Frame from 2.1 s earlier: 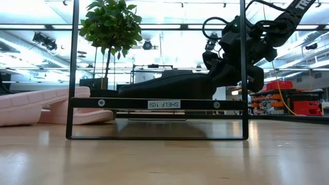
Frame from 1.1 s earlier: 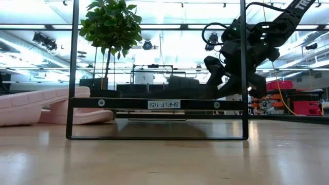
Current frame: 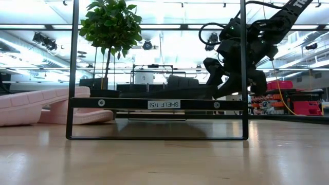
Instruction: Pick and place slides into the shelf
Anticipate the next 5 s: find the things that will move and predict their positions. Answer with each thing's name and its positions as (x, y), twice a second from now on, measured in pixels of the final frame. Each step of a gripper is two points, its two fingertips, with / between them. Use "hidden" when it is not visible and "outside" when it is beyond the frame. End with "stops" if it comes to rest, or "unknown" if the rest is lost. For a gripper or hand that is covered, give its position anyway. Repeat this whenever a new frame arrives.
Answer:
robot's left gripper: outside outside outside outside outside outside outside outside (72, 32)/(72, 32) (65, 52)/(64, 51) (55, 53)/(54, 52)
robot's right gripper: (214, 96)/(204, 91) (217, 98)/(203, 92) (217, 99)/(203, 92) (218, 99)/(203, 92) (219, 100)/(204, 93) (228, 70)/(215, 67) (267, 32)/(253, 43) (274, 33)/(273, 33) (265, 42)/(264, 42) (259, 44)/(259, 45) (259, 45)/(259, 45)

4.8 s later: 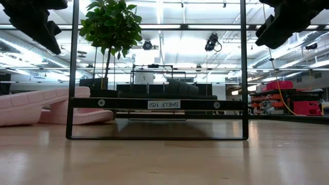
robot's left gripper: (59, 53)/(58, 52) (58, 44)/(58, 44) (59, 33)/(59, 33) (56, 33)/(56, 33) (56, 36)/(56, 36) (59, 58)/(59, 58) (75, 64)/(74, 64) (76, 65)/(74, 63) (76, 64)/(75, 63) (79, 60)/(78, 59) (79, 60)/(78, 59)
robot's right gripper: (258, 44)/(257, 44) (263, 34)/(263, 34) (263, 37)/(262, 38) (261, 41)/(260, 41) (250, 38)/(250, 39) (238, 43)/(237, 44) stops

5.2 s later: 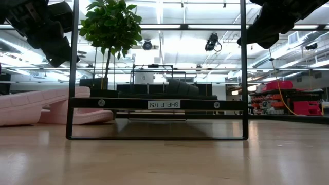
robot's left gripper: (79, 60)/(78, 59) (78, 62)/(77, 59) (78, 63)/(76, 58) (78, 65)/(75, 55) (76, 66)/(72, 51) (82, 53)/(78, 37) (87, 37)/(84, 23) (83, 44)/(80, 31) (74, 56)/(73, 43) (74, 55)/(72, 43) (75, 59)/(73, 45)

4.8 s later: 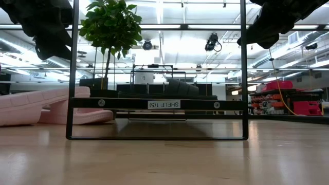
pink slide sandal: (34, 105) (34, 105) (34, 105) (33, 105) (31, 105) (30, 105) (34, 95) (39, 86) (54, 64) (71, 38) (91, 14)
robot's left gripper: (75, 58)/(73, 45) (73, 63)/(72, 49) (64, 75)/(65, 64) (58, 96)/(61, 93) (56, 103)/(57, 104) (57, 107)/(59, 111) (56, 110)/(58, 113) (64, 79)/(64, 79) (66, 49)/(66, 49) (80, 0)/outside outside

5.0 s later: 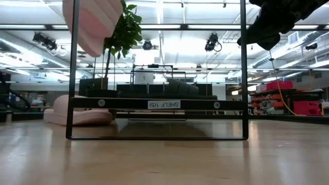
pink slide sandal: (91, 14) (97, 25) (102, 35) (116, 16) (139, 10) (165, 6) (186, 0) (198, 0) (219, 0) (220, 0) hidden
robot's left gripper: outside outside (89, 7)/(91, 3) outside outside outside outside outside outside outside outside
robot's right gripper: (239, 43)/(239, 43) (239, 43)/(239, 44) (241, 46)/(241, 47) (242, 46)/(242, 46) (243, 36)/(243, 37) (246, 36)/(246, 37) (256, 37)/(255, 37) outside (252, 10)/outside (246, 9)/outside (255, 1)/outside

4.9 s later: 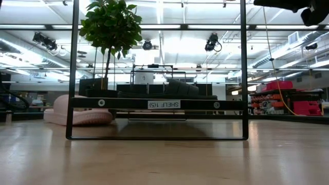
pink slide sandal: hidden (224, 0) hidden hidden (195, 0) (192, 1) (190, 13) (181, 35) (172, 51) (165, 56) (164, 61)
robot's right gripper: (254, 2)/outside outside outside outside outside outside (251, 15)/(248, 13) (242, 47)/(240, 45) (235, 47)/(232, 45) (235, 54)/(232, 52) (234, 60)/(231, 58)

